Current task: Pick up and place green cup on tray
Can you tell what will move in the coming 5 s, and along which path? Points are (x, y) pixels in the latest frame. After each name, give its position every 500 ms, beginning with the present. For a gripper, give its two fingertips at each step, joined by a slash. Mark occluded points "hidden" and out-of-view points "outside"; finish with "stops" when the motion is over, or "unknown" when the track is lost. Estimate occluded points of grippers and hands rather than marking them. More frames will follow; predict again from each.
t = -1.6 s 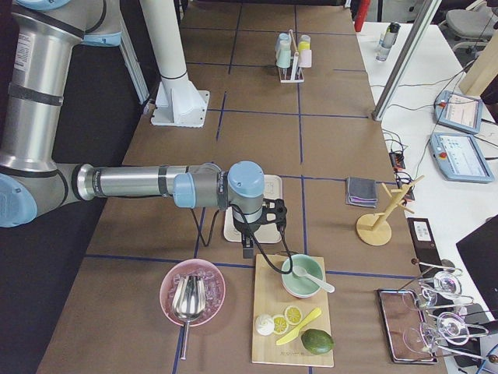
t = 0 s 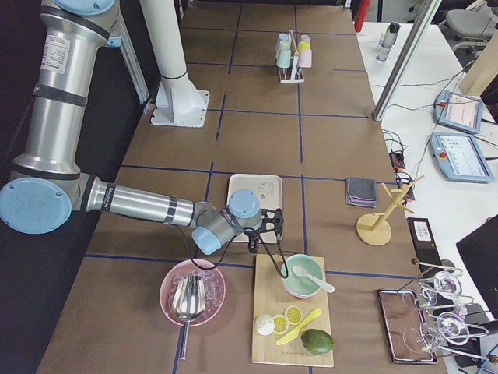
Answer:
cream rectangular tray: (254, 208) (254, 208) (254, 208) (254, 208) (255, 205) (258, 195) (262, 182) (278, 144) (284, 119) (276, 115) (269, 111)
robot's right gripper: (257, 225)/(256, 248) (251, 226)/(250, 245) (248, 233)/(247, 247) (247, 239)/(246, 246) (246, 242)/(245, 245) (246, 235)/(246, 237) (254, 211)/(254, 212) (275, 174)/(274, 175) (279, 135)/(279, 136) (267, 127)/(267, 128) (263, 129)/(263, 130)

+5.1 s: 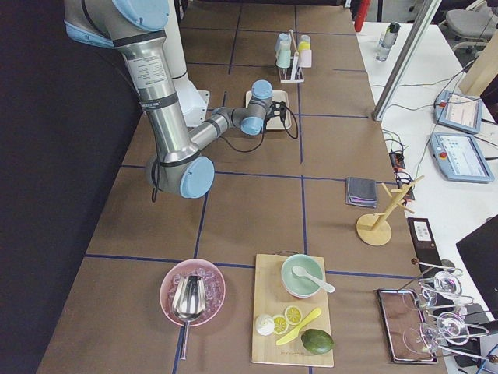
robot's left gripper: outside outside outside outside outside outside outside outside outside (314, 2)/(301, 12) (304, 23)/(288, 32)
robot's right gripper: (263, 130)/(263, 131) (263, 132)/(263, 133) (264, 126)/(263, 136) (278, 117)/(277, 133) (300, 140)/(306, 157) (290, 189)/(300, 211) (255, 231)/(261, 258) (249, 237)/(251, 265) (250, 235)/(253, 263) stops

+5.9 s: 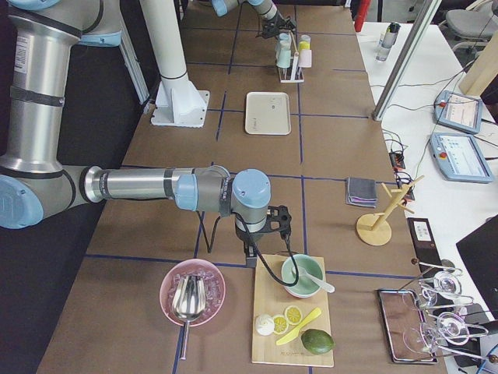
pale green cup: (284, 58) (284, 58) (284, 58) (284, 58) (284, 58) (284, 58) (284, 58) (285, 57) (285, 56) (287, 53) (287, 48)
robot's left gripper: (291, 35)/(276, 37) (285, 41)/(272, 39) (284, 48)/(272, 45) (283, 54)/(271, 50) (286, 60)/(274, 56) (288, 64)/(276, 60) (290, 66)/(279, 62) (291, 66)/(280, 62) (291, 64)/(283, 62) (292, 61)/(285, 59) (293, 56)/(285, 54)
robot's right gripper: (247, 235)/(249, 262) (246, 237)/(247, 265) (243, 242)/(244, 270) (241, 244)/(242, 272) stops

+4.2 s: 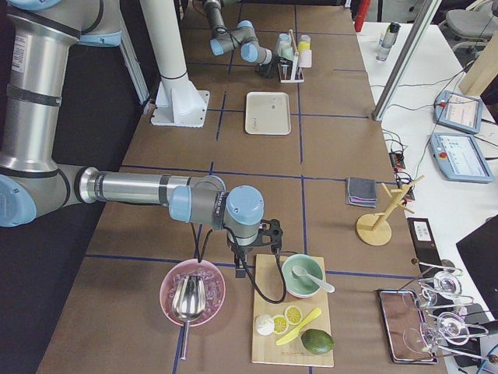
pale green cup: (286, 55) (288, 50) (287, 45) (286, 41) (284, 40) (283, 38) (282, 47) (282, 58) (283, 73) (278, 87) (273, 96)
robot's left gripper: (291, 63)/(284, 61) (293, 59)/(285, 57) (292, 52)/(284, 51) (291, 46)/(283, 45) (289, 35)/(280, 36) (287, 39)/(278, 45) (285, 46)/(276, 54) (291, 62)/(283, 69) (292, 77)/(284, 81) (284, 90)/(276, 94) (279, 98)/(271, 102)

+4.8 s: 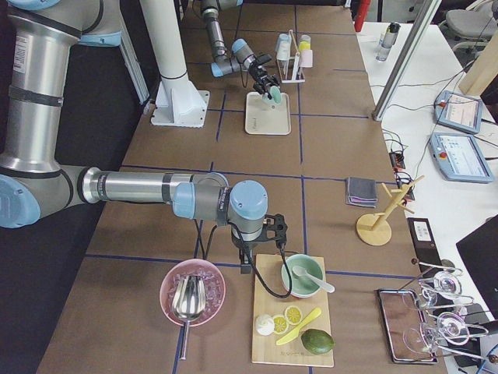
robot's left gripper: (280, 95)/(271, 99) (279, 98)/(270, 103) (280, 98)/(270, 104) (280, 97)/(270, 104) (280, 97)/(270, 103) (281, 97)/(270, 103) (280, 97)/(270, 103) (280, 96)/(269, 103) (281, 96)/(269, 103) (284, 91)/(271, 99) (285, 79)/(271, 87)

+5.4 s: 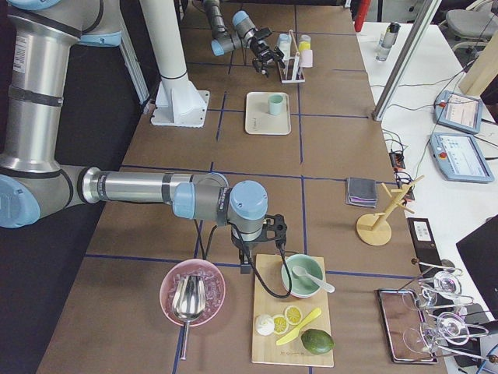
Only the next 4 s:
robot's left gripper: (284, 65)/(270, 74) (289, 40)/(274, 50) (298, 17)/(284, 26) outside outside outside outside stops

